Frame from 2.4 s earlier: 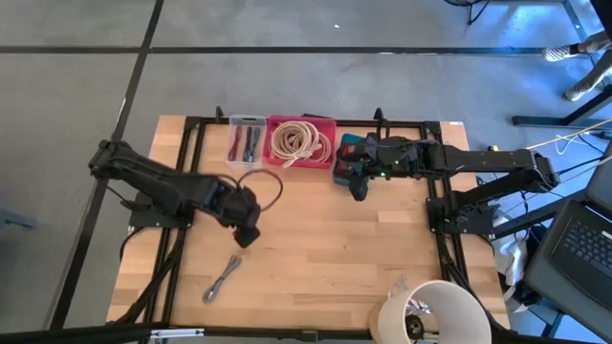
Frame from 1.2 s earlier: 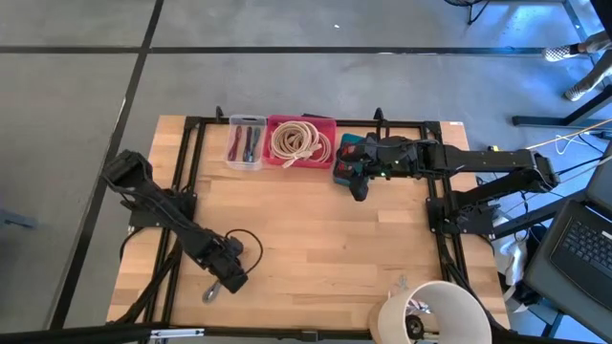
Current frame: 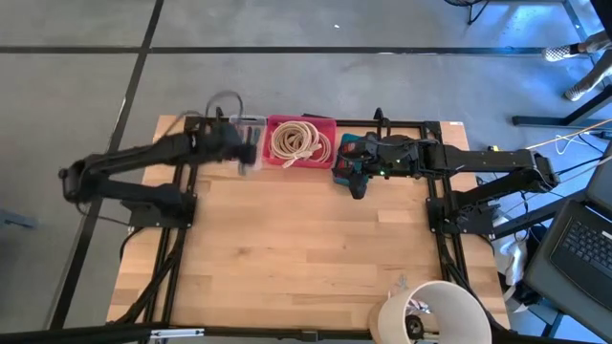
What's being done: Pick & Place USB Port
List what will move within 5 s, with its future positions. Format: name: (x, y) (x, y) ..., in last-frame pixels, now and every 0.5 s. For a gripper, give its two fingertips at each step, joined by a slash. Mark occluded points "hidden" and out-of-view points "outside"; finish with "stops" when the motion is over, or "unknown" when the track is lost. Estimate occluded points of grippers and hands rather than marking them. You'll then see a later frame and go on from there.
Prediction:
robot's left gripper: (244, 147)/(245, 147) (241, 131)/(241, 131) (244, 140)/(244, 140) (245, 142)/(246, 143) (247, 129)/(257, 131) (248, 122)/(250, 129) (266, 173)/(269, 181) (272, 179)/(274, 187) (255, 191)/(256, 200) (252, 191)/(253, 199) (254, 186)/(255, 194)
robot's right gripper: (332, 169)/(337, 157) (332, 169)/(337, 158) (332, 169)/(337, 158) (332, 169)/(337, 158) (332, 169)/(337, 157) (367, 155)/(373, 144) (408, 155)/(409, 154) (413, 163)/(413, 162) (419, 193)/(418, 192) (420, 186)/(419, 184) (417, 179)/(417, 177)

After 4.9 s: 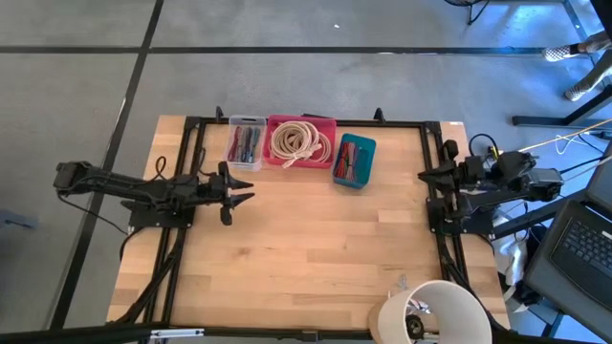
robot's left gripper: (254, 187)/(255, 194) (254, 187)/(255, 193) (252, 184)/(252, 191) (237, 173)/(236, 180) (235, 172)/(233, 178) (235, 172)/(233, 178) (235, 172)/(234, 179) (235, 172)/(234, 179) (235, 172)/(234, 179) (239, 184)/(239, 192) (241, 198)/(239, 206)
robot's right gripper: (418, 178)/(418, 176) (413, 184)/(413, 182) (414, 186)/(413, 184) (414, 185)/(414, 183) (415, 181)/(415, 179) (387, 194)/(386, 192) stops

